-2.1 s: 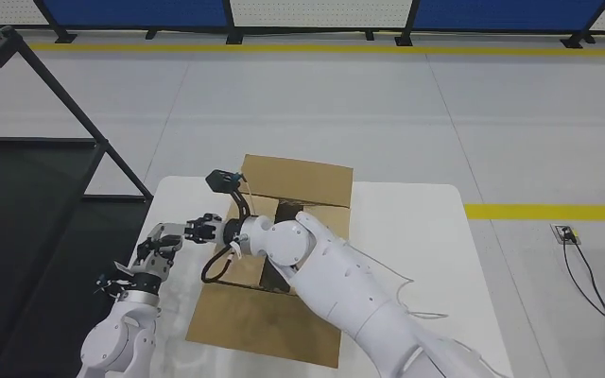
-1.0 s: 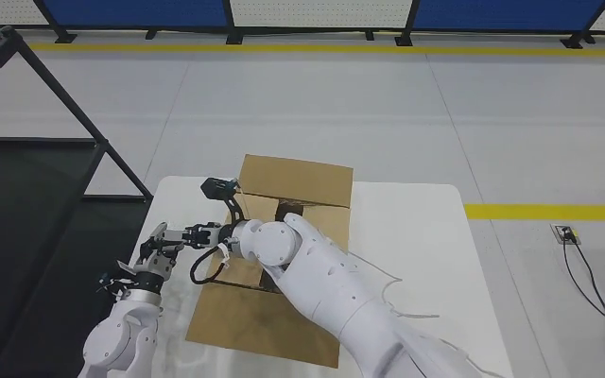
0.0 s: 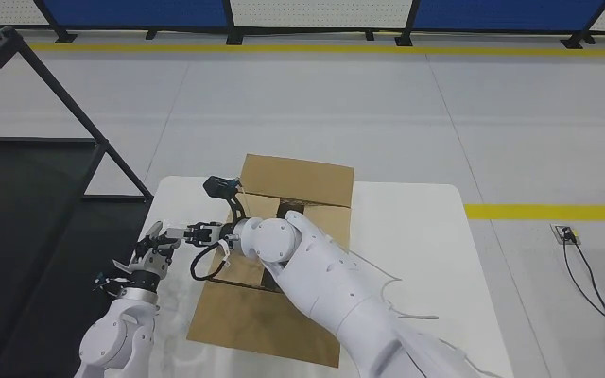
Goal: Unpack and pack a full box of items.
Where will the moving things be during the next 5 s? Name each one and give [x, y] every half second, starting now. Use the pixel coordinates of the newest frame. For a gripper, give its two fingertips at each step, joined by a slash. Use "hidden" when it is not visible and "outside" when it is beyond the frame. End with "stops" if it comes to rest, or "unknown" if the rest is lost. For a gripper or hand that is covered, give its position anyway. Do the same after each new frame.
clear tape strip: [190, 234] [190, 234] [190, 234] [190, 234] [196, 246] [199, 253] stops
robot's left gripper: [173, 234]/[155, 220] [171, 235]/[152, 220] [172, 240]/[144, 220] [171, 242]/[140, 220] [169, 242]/[136, 220] [174, 239]/[143, 218] [177, 243]/[147, 221] [162, 250]/[123, 227] [137, 268]/[81, 251] [176, 292]/[142, 264] [207, 315]/[192, 289]
robot's right gripper: [166, 233]/[213, 233] [167, 232]/[215, 234] [167, 233]/[214, 234] [167, 233]/[215, 235] [168, 231]/[216, 234] [164, 227]/[212, 229] [161, 225]/[207, 227] [171, 211]/[213, 215] [205, 204]/[239, 209] [254, 210]/[279, 209] [279, 198]/[300, 204]

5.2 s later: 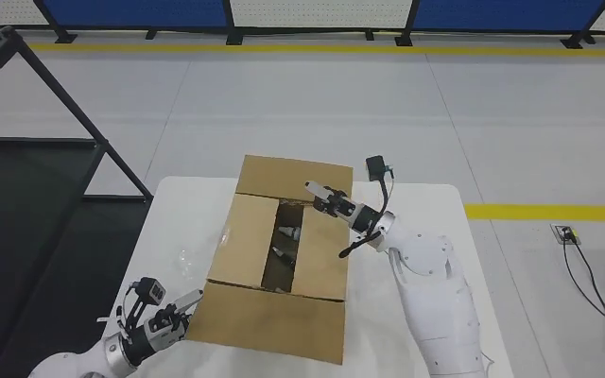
brown cardboard box: [279, 256] [285, 241] [286, 239] [286, 239] [285, 238] [283, 251] stops
robot's left gripper: [214, 317]/[197, 290] [224, 291]/[193, 266] [231, 262]/[203, 232] [234, 256]/[206, 224] [235, 256]/[210, 224] [236, 254]/[213, 223] [234, 249]/[215, 218] [235, 248]/[219, 218] [169, 233]/[122, 206] [160, 255]/[121, 223] [205, 258]/[186, 222]
robot's right gripper: [306, 184]/[318, 195] [335, 168]/[340, 184] [359, 157]/[359, 180] [354, 157]/[361, 181] [348, 155]/[343, 176] [340, 167]/[334, 182] [323, 192]/[330, 207] [318, 204]/[324, 230] [312, 209]/[321, 234] [306, 213]/[317, 238] [304, 219]/[316, 242]

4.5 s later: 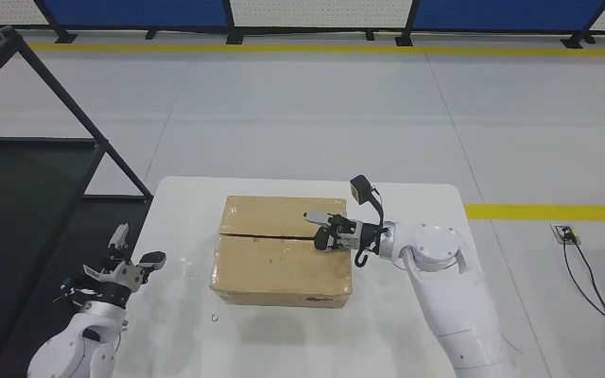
clear tape strip: [199, 257] [205, 251] [208, 245] [202, 242] [205, 244] [207, 242] [193, 232] [179, 228] [155, 226] [142, 219] [163, 211]
robot's left gripper: [160, 255]/[121, 223] [205, 258]/[186, 222] [211, 235]/[186, 201] [189, 224]/[150, 197] [203, 240]/[171, 209] [210, 235]/[181, 202] [176, 216]/[130, 190] [159, 217]/[104, 199] [133, 217]/[67, 208] [125, 204]/[54, 198] [158, 193]/[92, 182]
robot's right gripper: [306, 213]/[317, 238] [304, 219]/[316, 242] [300, 222]/[314, 245] [300, 220]/[314, 243] [300, 222]/[314, 244] [298, 223]/[313, 246] [299, 216]/[312, 239] [298, 208]/[310, 233] [299, 205]/[311, 234] [306, 207]/[315, 237] [317, 208]/[323, 238]

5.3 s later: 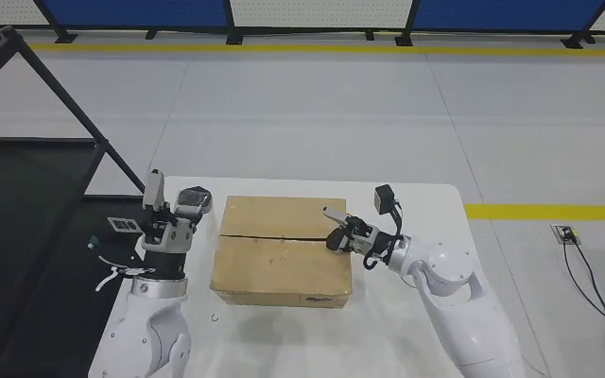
clear tape strip: [196, 208] [229, 216] [242, 218] [248, 217] [254, 219] [261, 220] [267, 222] [276, 226] [283, 229] [287, 233] [289, 235]
robot's left gripper: [200, 191]/[151, 173] [247, 193]/[228, 171] [266, 193]/[268, 174] [284, 194]/[295, 177] [298, 198]/[318, 182] [305, 197]/[328, 182] [317, 203]/[348, 190] [329, 206]/[365, 196] [338, 207]/[376, 199] [316, 182]/[337, 168] [129, 205]/[88, 181]
robot's right gripper: [325, 207]/[331, 238] [329, 210]/[333, 241] [335, 209]/[337, 240] [341, 206]/[342, 238] [354, 204]/[351, 237] [387, 210]/[374, 241] [400, 219]/[383, 249] [407, 226]/[388, 255] [409, 227]/[389, 256] [405, 228]/[385, 249] [376, 262]/[361, 258]

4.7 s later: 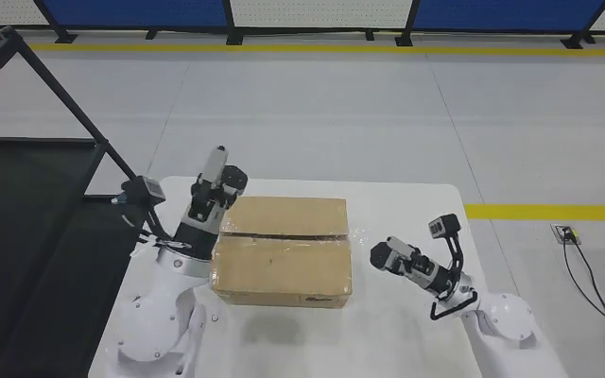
robot's left gripper: [235, 170]/[221, 149] [129, 205]/[88, 181] [151, 220]/[115, 190] [157, 226]/[121, 196] [156, 228]/[119, 199] [144, 235]/[102, 208] [134, 243]/[87, 218] [132, 251]/[86, 226] [123, 257]/[75, 233] [132, 255]/[88, 231] [145, 252]/[105, 226]
robot's right gripper: [390, 239]/[373, 250] [369, 261]/[354, 259] [331, 235]/[326, 238] [308, 213]/[316, 232] [291, 216]/[305, 236] [264, 214]/[285, 234] [241, 211]/[264, 235] [212, 214]/[238, 238] [194, 213]/[221, 237] [203, 211]/[225, 238] [225, 208]/[244, 235]

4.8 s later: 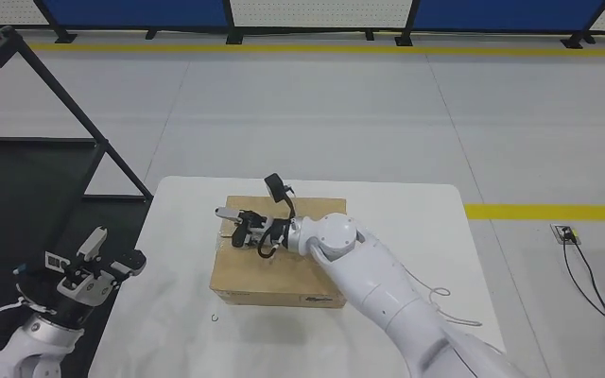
robot's left gripper: [139, 254]/[98, 228] [153, 250]/[117, 224] [162, 249]/[129, 222] [172, 248]/[143, 222] [179, 246]/[154, 220] [183, 245]/[159, 218] [185, 244]/[162, 217] [184, 243]/[161, 216] [169, 242]/[140, 215] [155, 243]/[119, 217] [139, 248]/[96, 223]
robot's right gripper: [217, 209]/[237, 236] [233, 214]/[253, 239] [272, 215]/[289, 241] [319, 209]/[324, 237] [355, 207]/[347, 235] [362, 206]/[351, 236] [367, 204]/[352, 235] [371, 201]/[350, 225] [318, 202]/[316, 233] [264, 203]/[278, 233] [225, 207]/[248, 236]

